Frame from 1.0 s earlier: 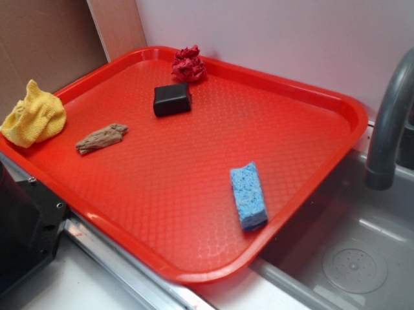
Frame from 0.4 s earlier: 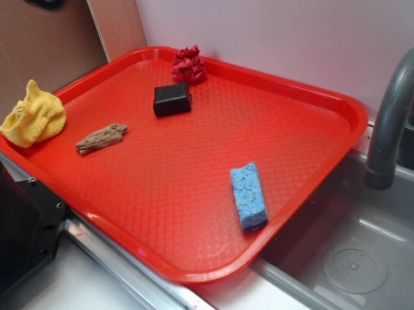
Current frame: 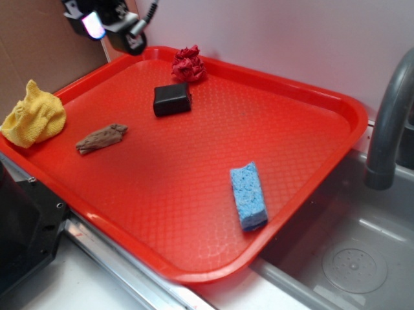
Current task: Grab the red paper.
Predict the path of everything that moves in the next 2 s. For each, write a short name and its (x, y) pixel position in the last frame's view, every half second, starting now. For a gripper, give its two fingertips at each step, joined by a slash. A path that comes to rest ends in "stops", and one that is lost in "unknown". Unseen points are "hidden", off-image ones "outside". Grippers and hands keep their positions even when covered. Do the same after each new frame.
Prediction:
robot's right gripper: (103, 42)/(134, 53) (142, 64)/(173, 73) (179, 63)/(209, 72) (184, 69)/(209, 75) (191, 69)/(212, 74)

